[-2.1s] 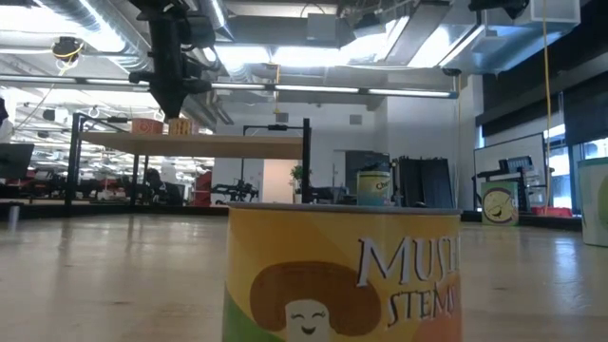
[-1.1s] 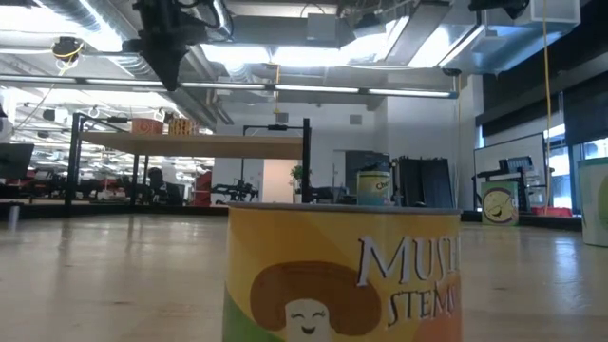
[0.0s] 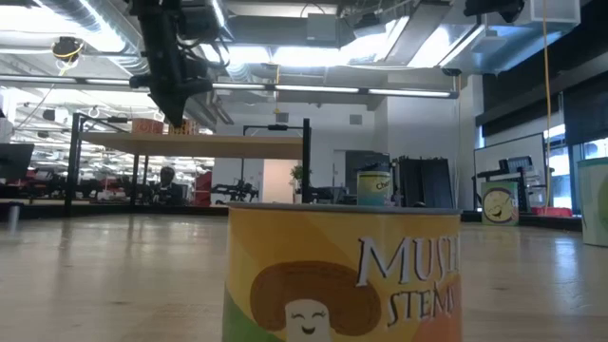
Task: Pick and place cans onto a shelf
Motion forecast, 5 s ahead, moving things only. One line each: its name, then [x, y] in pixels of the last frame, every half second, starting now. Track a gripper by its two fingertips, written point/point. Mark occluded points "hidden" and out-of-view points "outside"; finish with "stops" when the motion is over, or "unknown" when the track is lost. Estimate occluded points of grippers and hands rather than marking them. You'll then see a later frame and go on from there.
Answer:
robot's left gripper: [179, 126]/[179, 126] [178, 125]/[178, 125] [182, 124]/[182, 124] [207, 74]/[207, 74] [226, 9]/[228, 4] outside outside [189, 0]/outside outside stops
robot's right gripper: [465, 8]/[463, 15] [464, 9]/[463, 16] [464, 9]/[463, 16] [464, 9]/[463, 16] [466, 10]/[464, 17] [470, 16]/[468, 22] [408, 24]/[408, 30] [363, 77]/[367, 81] [357, 135]/[362, 138] [361, 171]/[366, 172] [363, 176]/[368, 177]

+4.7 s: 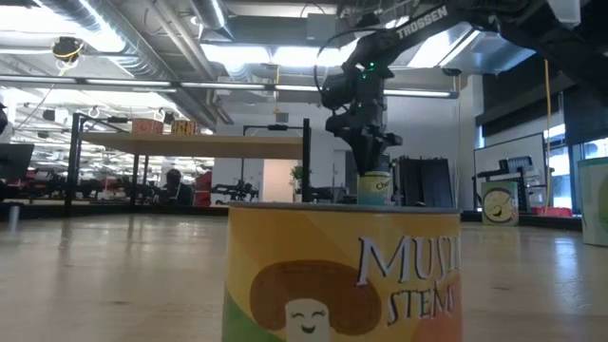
blue and yellow can: [374, 192] [375, 192] [375, 192] [375, 192] [379, 183] [398, 154] [381, 114] [365, 75] [333, 48] [298, 54] [279, 81]
robot's right gripper: [361, 176]/[367, 177] [363, 176]/[368, 177] [364, 177]/[366, 177] [365, 177]/[365, 177] [374, 162]/[374, 162] [394, 128]/[394, 128] [392, 77]/[392, 77] [375, 38]/[375, 38] [337, 13]/[337, 13] [305, 22]/[305, 22] [282, 51]/[282, 51]

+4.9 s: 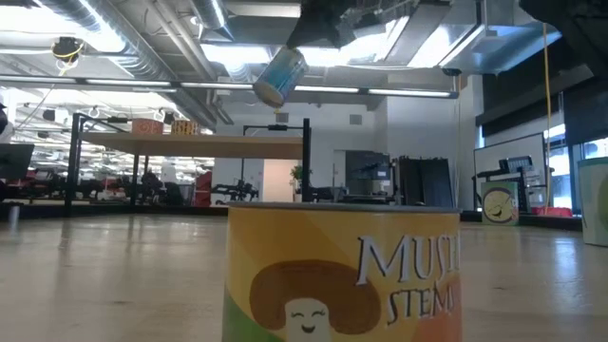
blue and yellow can: [280, 77] [276, 98] [275, 110] [277, 111] [275, 111] [275, 111] [275, 111] [275, 111] [271, 113] [259, 117] [249, 120]
robot's left gripper: outside outside outside outside outside [199, 21]/[201, 18] [248, 61]/[248, 61] [288, 99]/[288, 99] [281, 102]/[281, 102] [262, 108]/[262, 108] [249, 113]/[249, 113]
robot's right gripper: [287, 47]/[287, 47] [275, 75]/[275, 75] [274, 84]/[274, 84] [270, 79]/[270, 81] [272, 44]/[272, 45] [316, 18]/[316, 18] outside outside outside stops

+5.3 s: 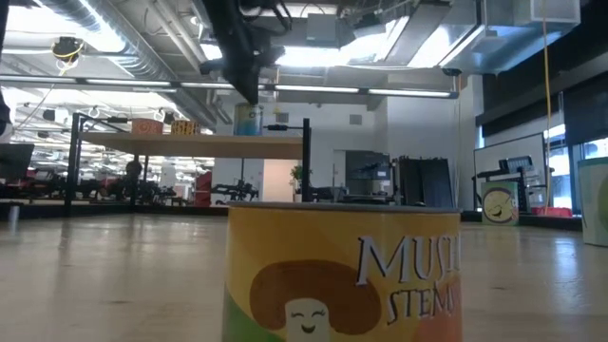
robot's left gripper: [256, 99]/[256, 99] [242, 30]/[242, 30] [217, 12]/[217, 12] [209, 16]/[209, 16] stops
robot's right gripper: outside [330, 31]/[330, 31] [288, 65]/[288, 65] [276, 89]/[276, 89] [261, 108]/[261, 108] [264, 113]/[264, 113] [261, 108]/[261, 108] [257, 115]/[257, 115] [251, 117]/[251, 117] [270, 87]/[270, 88] [331, 30]/[332, 30]

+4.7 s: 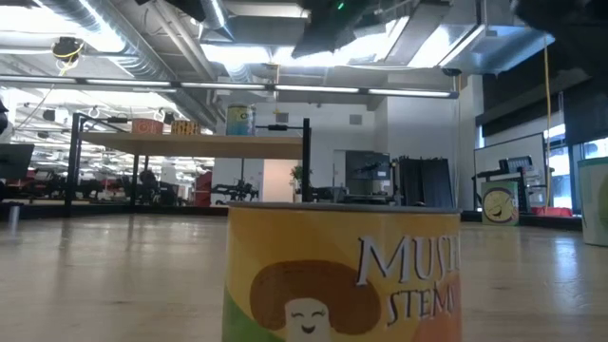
robot's left gripper: [204, 20]/[204, 20] [208, 11]/[208, 11] [208, 8]/[208, 8] [208, 8]/[208, 8] outside [215, 4]/[215, 4] stops
robot's right gripper: [291, 59]/[291, 59] [367, 23]/[367, 24] outside outside outside outside outside outside outside outside outside

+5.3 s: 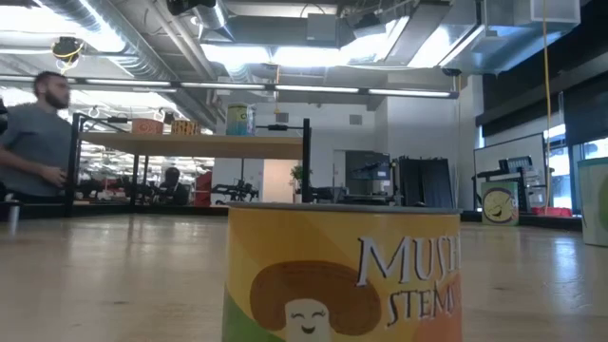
blue and yellow can: hidden hidden hidden hidden hidden [569, 49] [437, 49] [357, 56] [313, 66] [300, 77] [287, 88]
robot's left gripper: [214, 4]/[214, 4] [214, 4]/[214, 4] [214, 4]/[214, 4] [214, 4]/[214, 4] [214, 4]/[214, 4] outside outside outside outside outside outside
robot's right gripper: outside outside outside outside outside [569, 2]/[569, 2] [444, 19]/[444, 19] [369, 29]/[369, 29] [328, 44]/[328, 44] [306, 46]/[306, 46] [295, 64]/[295, 64]

